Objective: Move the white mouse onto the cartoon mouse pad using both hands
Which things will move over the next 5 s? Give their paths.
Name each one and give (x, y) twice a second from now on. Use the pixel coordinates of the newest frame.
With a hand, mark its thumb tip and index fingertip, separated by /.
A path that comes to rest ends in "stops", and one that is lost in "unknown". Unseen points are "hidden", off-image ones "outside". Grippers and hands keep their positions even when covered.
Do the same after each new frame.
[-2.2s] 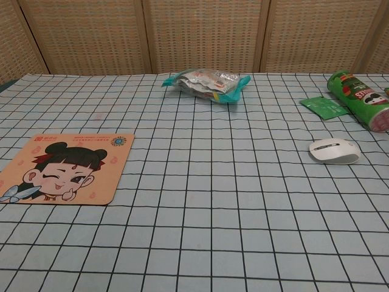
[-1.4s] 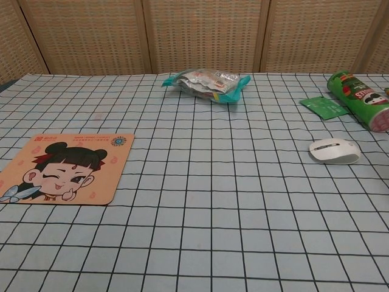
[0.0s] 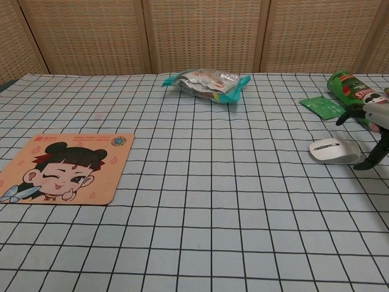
white computer mouse: (335, 151) (333, 148) (329, 142) (290, 137) (238, 143) (197, 156) (186, 162) (186, 171) (187, 176) stops
right robot hand: (354, 168)/(337, 125) (344, 165)/(331, 130) (336, 156)/(327, 130) (297, 151)/(289, 124) (245, 157)/(240, 129) (204, 171)/(201, 142) (193, 176)/(190, 147) (197, 185)/(190, 147) (229, 181)/(215, 132) (314, 166)/(291, 108) outside

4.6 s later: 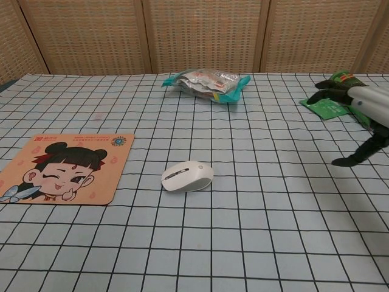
white computer mouse: (187, 176) (187, 176) (187, 176) (187, 176) (188, 176) (190, 172) (192, 165) (195, 161) stops
left robot hand: outside (1, 148)/(18, 66) (89, 153)/(109, 85) (149, 179)/(167, 116) (173, 189)/(190, 130) (176, 188)/(195, 132) (175, 172)/(193, 120) (180, 160)/(198, 111) (172, 161)/(196, 117) (178, 168)/(204, 131) (186, 177)/(210, 147)

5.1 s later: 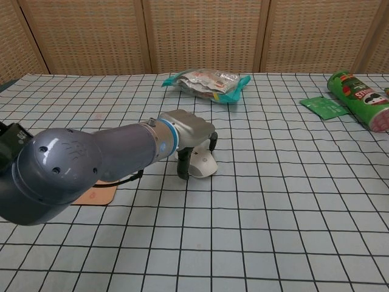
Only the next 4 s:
white computer mouse: (196, 161) (188, 144) (152, 136) (72, 144) (44, 161) (60, 167) (71, 165) stops
left robot hand: (187, 178)/(211, 150) (180, 156)/(201, 136) (139, 148)/(167, 132) (53, 150)/(88, 139) (26, 167)/(60, 157) (41, 169)/(75, 164) (48, 165)/(106, 142) (44, 147)/(95, 106) (33, 153)/(64, 80)

